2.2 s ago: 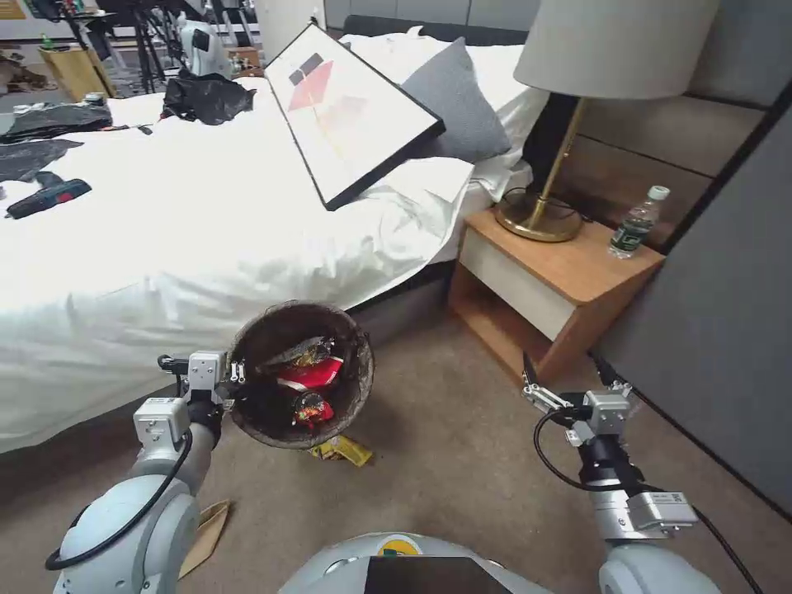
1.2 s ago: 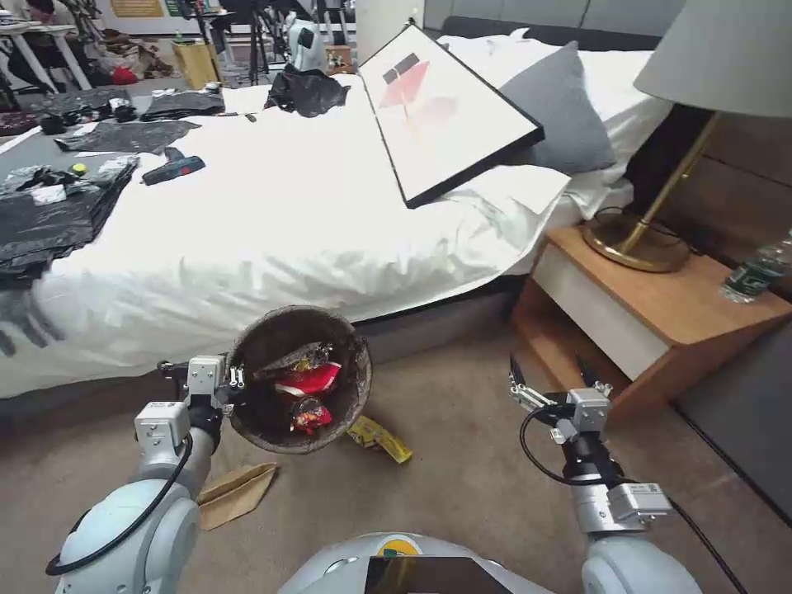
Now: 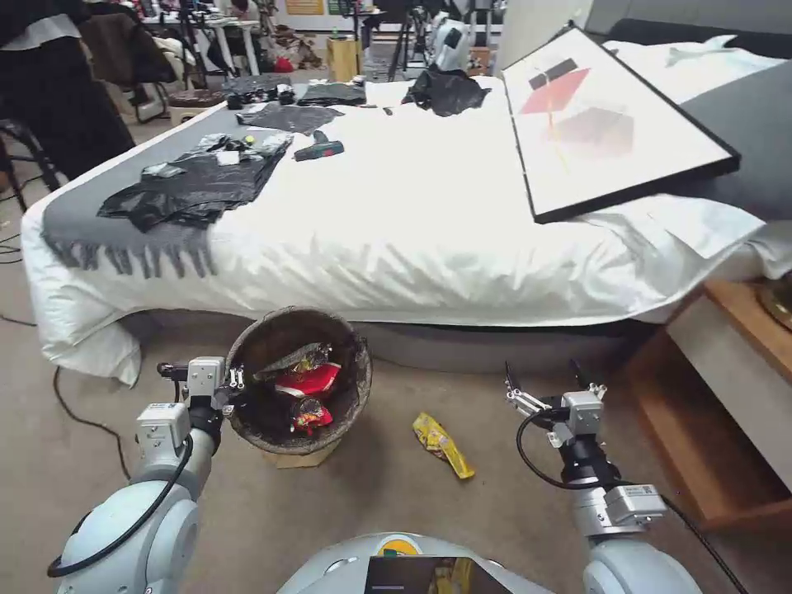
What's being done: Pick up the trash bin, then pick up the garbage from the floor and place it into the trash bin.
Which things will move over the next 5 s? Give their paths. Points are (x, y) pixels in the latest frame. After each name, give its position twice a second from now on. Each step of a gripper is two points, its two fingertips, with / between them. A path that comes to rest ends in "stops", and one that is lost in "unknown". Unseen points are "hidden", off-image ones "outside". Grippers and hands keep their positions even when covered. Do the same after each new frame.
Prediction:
yellow snack wrapper: (442, 445) (458, 450) stops
brown paper bag: (297, 448) (318, 440) stops
robot's right gripper: (567, 359)/(508, 363) (558, 362)/(503, 368) (521, 359)/(475, 368) (482, 373)/(444, 387) (471, 398)/(436, 411) (474, 415)/(439, 427) (475, 429)/(441, 439) (475, 438)/(441, 448) (475, 440)/(441, 451) (472, 442)/(440, 452) (464, 443)/(442, 451)

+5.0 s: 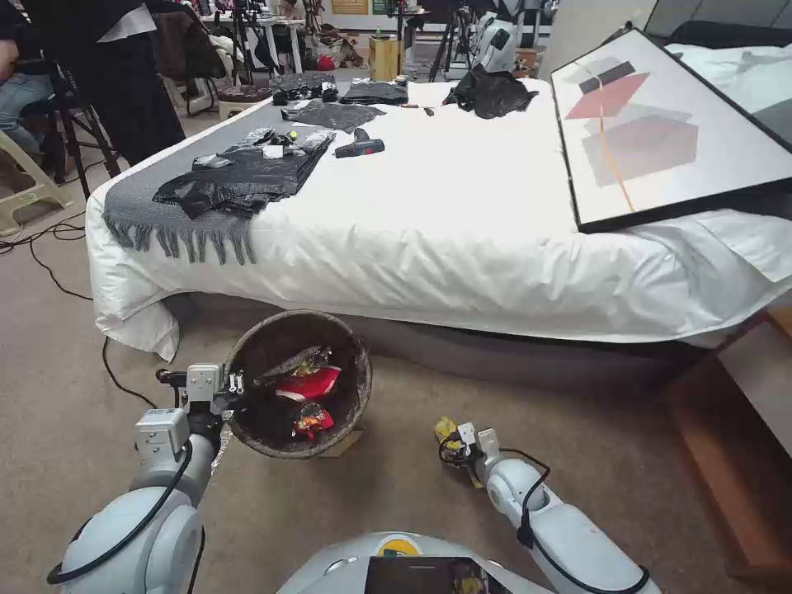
yellow snack wrapper: (459, 452) (461, 452) (464, 431) (458, 372) (432, 314) (381, 326) (331, 338) (306, 351) (312, 366) (307, 380) (301, 385)
robot's right gripper: (464, 443)/(442, 451) (454, 445)/(451, 446) (455, 430)/(455, 430) (457, 347)/(457, 347) (417, 298)/(417, 298) (356, 312)/(356, 312) (312, 329)/(311, 329) (294, 350)/(293, 350) (306, 347)/(290, 365) (318, 334)/(282, 375) (324, 321)/(285, 363)

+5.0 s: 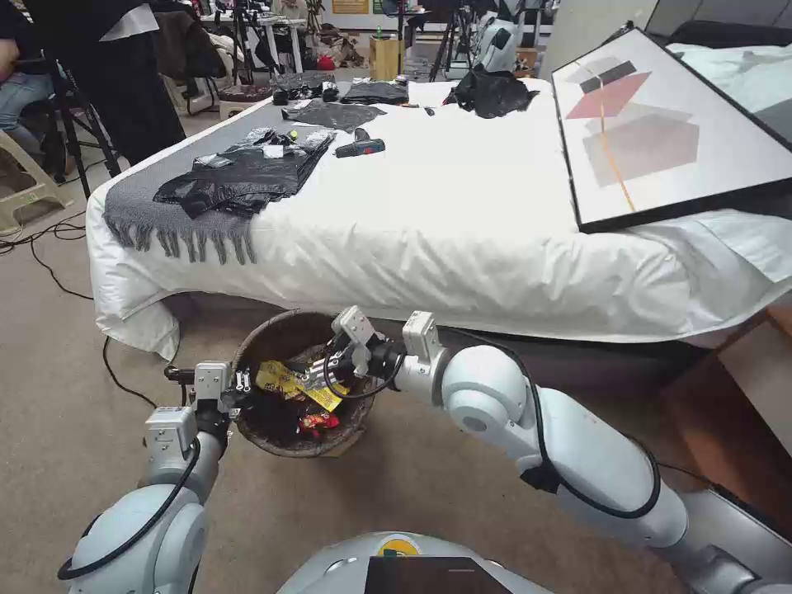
brown paper bag: (321, 439) (321, 439) (321, 439) (321, 439) (321, 439) (339, 434) (372, 430) (411, 428) (452, 434) (479, 444) (479, 444)
robot's right gripper: (324, 321)/(285, 363) (399, 283)/(356, 314) (486, 299)/(436, 316) (550, 331)/(492, 336) (569, 348)/(510, 348) (572, 348)/(513, 348) (569, 351)/(510, 351) (564, 352)/(506, 353) (562, 354)/(505, 355) (550, 358)/(496, 362) (523, 357)/(479, 370)

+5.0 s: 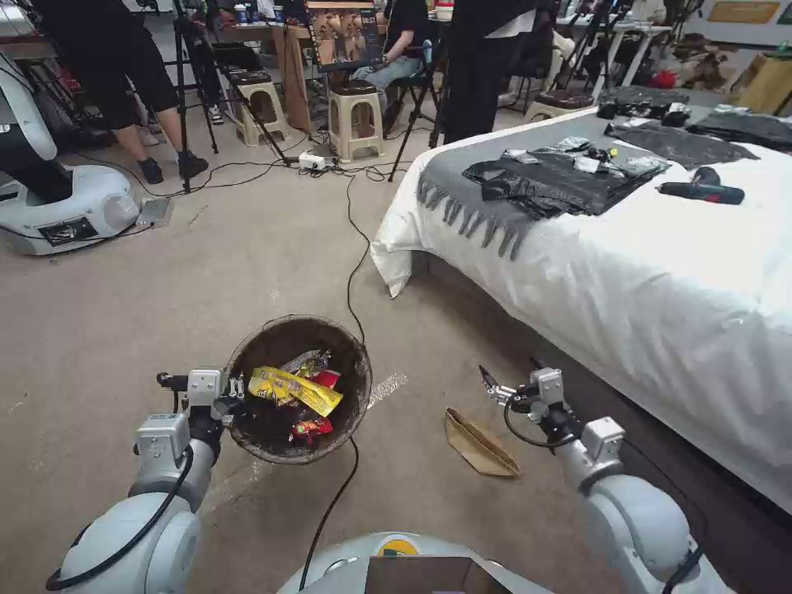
brown paper bag: (479, 444) (479, 444) (479, 444) (479, 444) (479, 444) (476, 446) (475, 446) (476, 430) (469, 363) (433, 313) (378, 302)
robot's right gripper: (523, 357)/(479, 370) (488, 377)/(452, 392) (472, 399)/(439, 413) (480, 410)/(448, 422) (482, 423)/(450, 435) (479, 435)/(453, 446) (469, 439)/(461, 442) (468, 430)/(468, 430) (471, 362)/(471, 362) (444, 296)/(443, 296) (357, 288)/(357, 289)

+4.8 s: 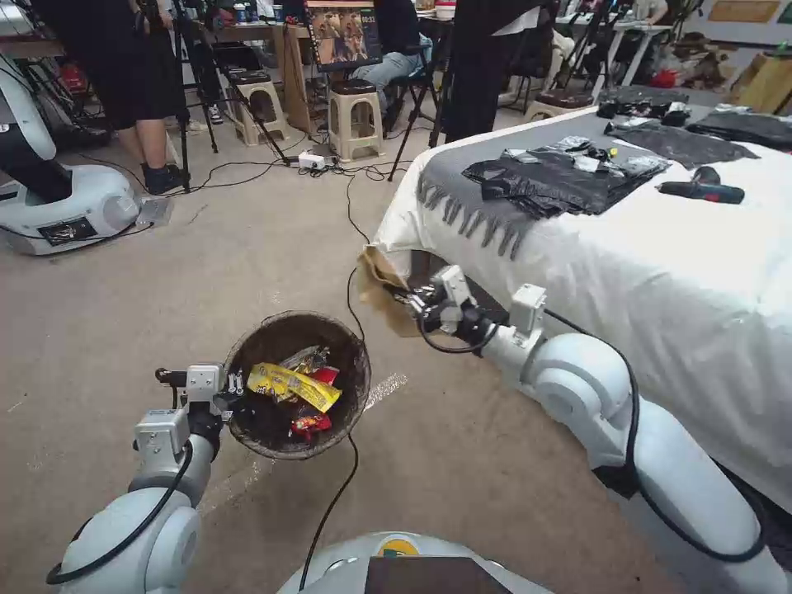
brown paper bag: (390, 292) (360, 316) (330, 340) (301, 364) (304, 378) (307, 392) stops
robot's right gripper: (390, 287)/(390, 287) (315, 308)/(315, 308) (296, 343)/(296, 343) (302, 347)/(290, 361) (317, 327)/(285, 365) (363, 278)/(322, 317) (464, 276)/(418, 298) (567, 333)/(510, 336) (608, 354)/(544, 354) (594, 350)/(533, 351) (589, 351)/(529, 352)

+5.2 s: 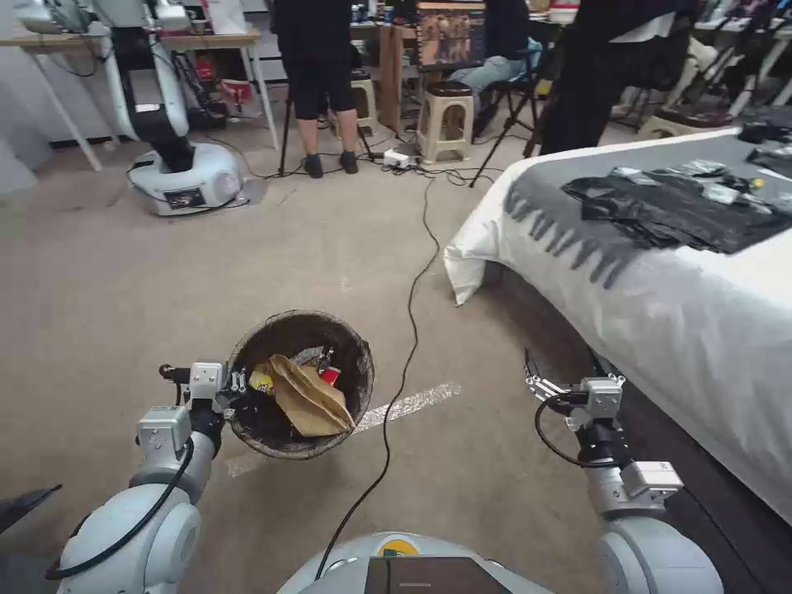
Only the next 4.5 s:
dark round trash bin: (302, 385) (301, 384) (300, 384) (295, 381) (291, 378) (293, 381) (301, 388) (308, 397) (308, 405) (307, 407)
yellow snack wrapper: (293, 386) (292, 386) (291, 386) (288, 388) (285, 391) (288, 395) (296, 402) (302, 411) (302, 420) (302, 422)
brown paper bag: (308, 397) (308, 397) (307, 396) (305, 394) (302, 392) (305, 394) (311, 400) (318, 408) (317, 416) (316, 417)
robot's left gripper: (243, 353)/(245, 353) (243, 354)/(245, 354) (242, 353)/(244, 353) (236, 354)/(238, 354) (231, 358)/(233, 358) (240, 361)/(242, 360) (252, 371)/(253, 371) (259, 382)/(260, 381) (260, 392)/(261, 391) (260, 393)/(261, 393)
robot's right gripper: (587, 351)/(527, 352) (586, 351)/(527, 352) (589, 351)/(529, 351) (589, 349)/(530, 349) (583, 349)/(524, 349) (576, 349)/(518, 349) (563, 343)/(507, 343) stops

